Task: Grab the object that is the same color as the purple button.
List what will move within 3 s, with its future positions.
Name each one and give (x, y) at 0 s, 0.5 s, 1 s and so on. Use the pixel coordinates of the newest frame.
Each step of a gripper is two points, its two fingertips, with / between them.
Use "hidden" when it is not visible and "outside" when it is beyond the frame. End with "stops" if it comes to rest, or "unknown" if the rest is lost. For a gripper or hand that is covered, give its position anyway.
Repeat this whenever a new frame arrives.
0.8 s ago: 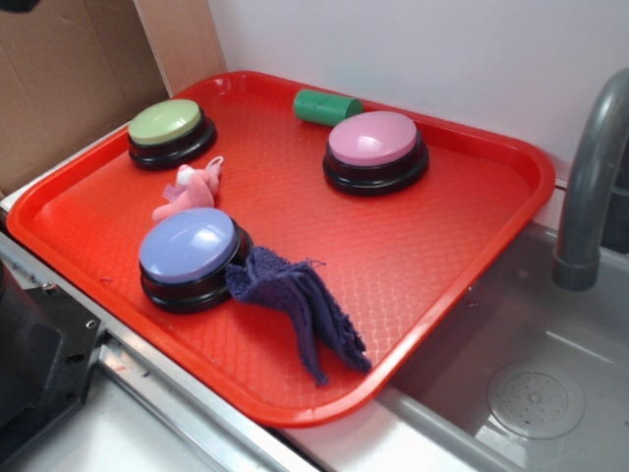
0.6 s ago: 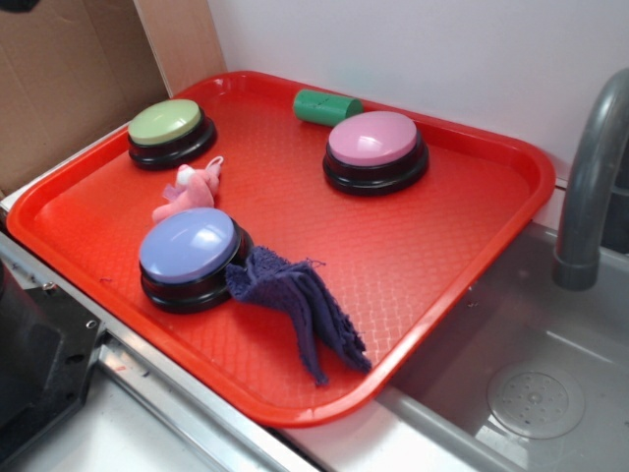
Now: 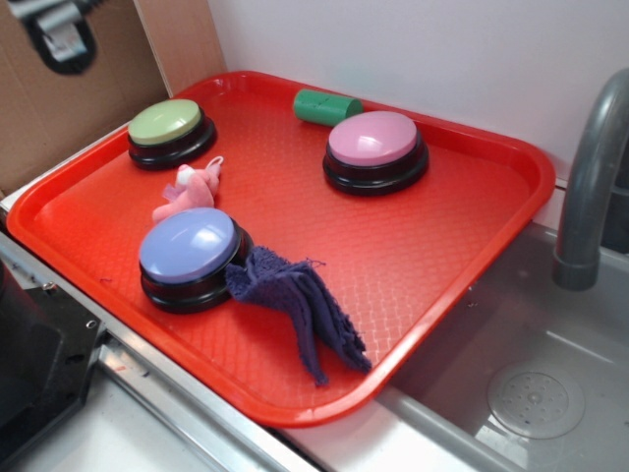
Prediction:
dark purple cloth: (298, 300) (298, 300) (298, 300) (298, 300) (268, 242) (231, 169) (194, 96)
robot's right gripper: (73, 44)/(94, 68) (203, 116)/(182, 162) (301, 219)/(253, 276) (341, 291)/(285, 351) (322, 307)/(294, 339) (318, 232)/(302, 257) (255, 105)/(253, 121)

